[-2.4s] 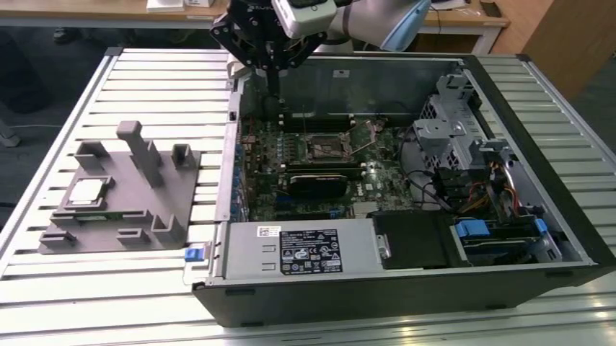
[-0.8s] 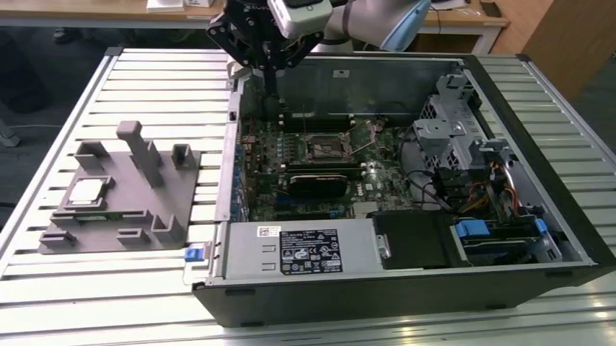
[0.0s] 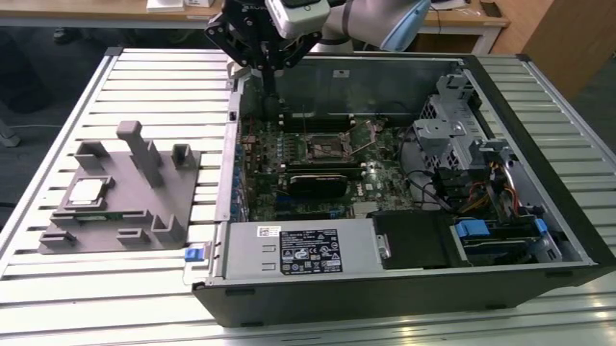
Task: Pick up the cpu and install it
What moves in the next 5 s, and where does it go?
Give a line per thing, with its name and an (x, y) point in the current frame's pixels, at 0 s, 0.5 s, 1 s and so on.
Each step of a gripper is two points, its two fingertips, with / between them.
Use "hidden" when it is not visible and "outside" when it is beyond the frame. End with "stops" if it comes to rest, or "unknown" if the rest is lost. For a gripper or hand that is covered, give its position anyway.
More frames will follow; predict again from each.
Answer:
gripper: (271, 96)/(271, 96) (270, 97)/(270, 96) (269, 97)/(269, 97) (268, 97)/(268, 97) (267, 97)/(266, 97) (266, 97)/(265, 97) (265, 97)/(264, 97) (263, 97)/(263, 97) stops

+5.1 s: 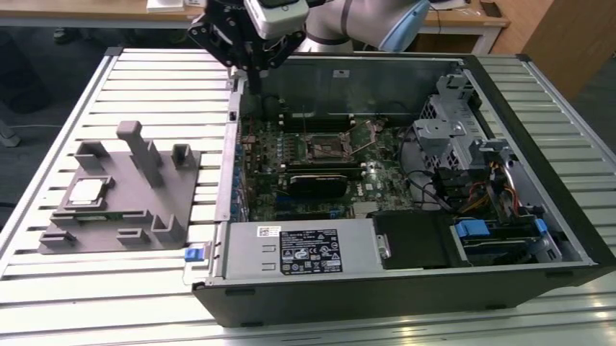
gripper: (258, 97)/(257, 97) (255, 97)/(255, 97) (253, 97)/(252, 97) (250, 97)/(250, 97) (247, 97)/(247, 97) (245, 97)/(244, 97) (242, 97)/(242, 97) (239, 98)/(239, 98) (237, 98)/(236, 98) stops

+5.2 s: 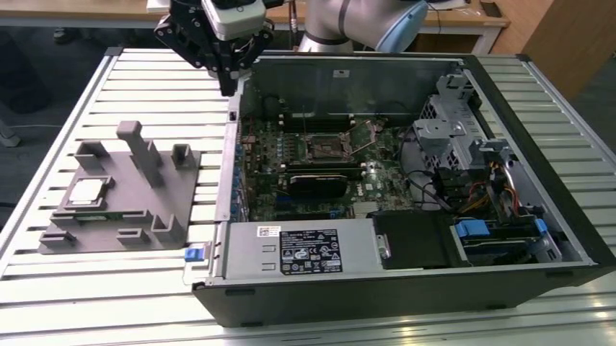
gripper: (232, 98)/(231, 98) (230, 98)/(229, 98) (228, 98)/(227, 98) (226, 98)/(225, 98) (224, 98)/(223, 98) (222, 99)/(221, 99) (220, 99)/(219, 99) (217, 99)/(217, 99) (215, 99)/(215, 99) stops

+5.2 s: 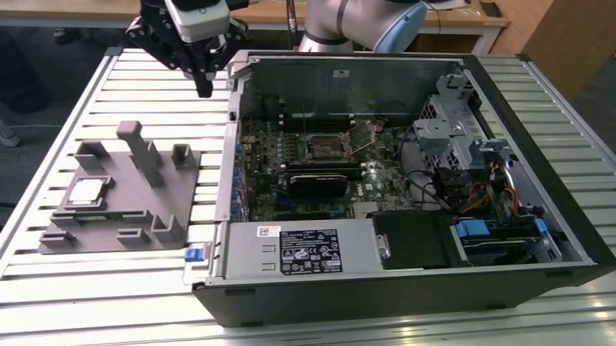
gripper: (210, 99)/(209, 99) (207, 99)/(207, 99) (205, 100)/(205, 100) (203, 100)/(202, 100) (201, 100)/(200, 100) (198, 100)/(198, 100) (196, 100)/(196, 100) (194, 100)/(193, 100) (188, 101)/(188, 101) (183, 101)/(183, 101) (178, 101)/(178, 101)

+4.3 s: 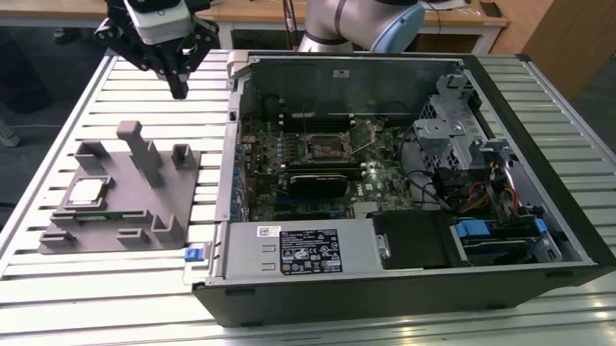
gripper: (185, 101)/(185, 101) (180, 101)/(179, 101) (175, 101)/(175, 101) (171, 101)/(171, 101) (167, 101)/(167, 101) (163, 102)/(162, 102) (158, 102)/(158, 102) (154, 102)/(154, 102) (150, 102)/(150, 102) (146, 102)/(145, 102) (142, 103)/(141, 103)

